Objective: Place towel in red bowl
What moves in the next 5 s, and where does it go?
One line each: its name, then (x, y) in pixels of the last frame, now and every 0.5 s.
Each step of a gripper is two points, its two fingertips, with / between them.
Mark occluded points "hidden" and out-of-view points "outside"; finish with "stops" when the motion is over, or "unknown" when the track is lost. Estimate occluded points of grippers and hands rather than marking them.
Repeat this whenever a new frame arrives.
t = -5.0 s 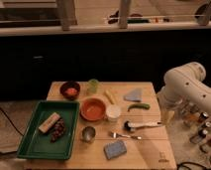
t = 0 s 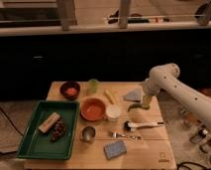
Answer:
light blue towel: (134, 96) (134, 96) (134, 96) (134, 96) (134, 96) (134, 96) (134, 96) (134, 96) (134, 95) (133, 95) (130, 94)
robot gripper: (145, 108)/(139, 85) (145, 107)/(139, 84) (145, 107)/(139, 83) (146, 107)/(140, 83) (146, 105)/(138, 83) (146, 103)/(137, 83) (145, 102)/(135, 83) (145, 102)/(134, 83) (143, 101)/(134, 85) (141, 101)/(133, 88) (137, 98)/(134, 92)

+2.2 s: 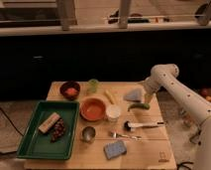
light blue towel: (134, 96) (134, 96) (134, 96) (134, 95) (134, 95) (133, 95) (129, 94) (126, 95) (123, 96) (121, 96) (118, 97)
robot gripper: (147, 104)/(137, 83) (146, 103)/(136, 83) (145, 102)/(135, 83) (144, 101)/(134, 84) (142, 101)/(133, 86) (140, 101)/(133, 89) (136, 98)/(133, 92) (133, 99)/(130, 93) (130, 99)/(127, 93) (128, 100)/(124, 94) (125, 100)/(122, 94)

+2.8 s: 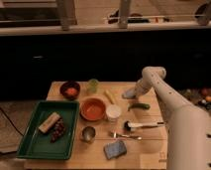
light blue towel: (130, 94) (127, 95) (124, 95) (122, 96) (119, 97) (117, 97) (114, 98) (112, 99) (109, 99) (106, 100) (104, 101)
robot gripper: (137, 98)/(134, 92) (134, 99)/(131, 93) (131, 99)/(128, 93) (129, 99)/(126, 94) (126, 100)/(123, 94) (123, 100)/(120, 95) (121, 101)/(117, 95) (118, 101)/(114, 96) (115, 101)/(112, 96) (112, 102)/(109, 97) (110, 102)/(106, 97)

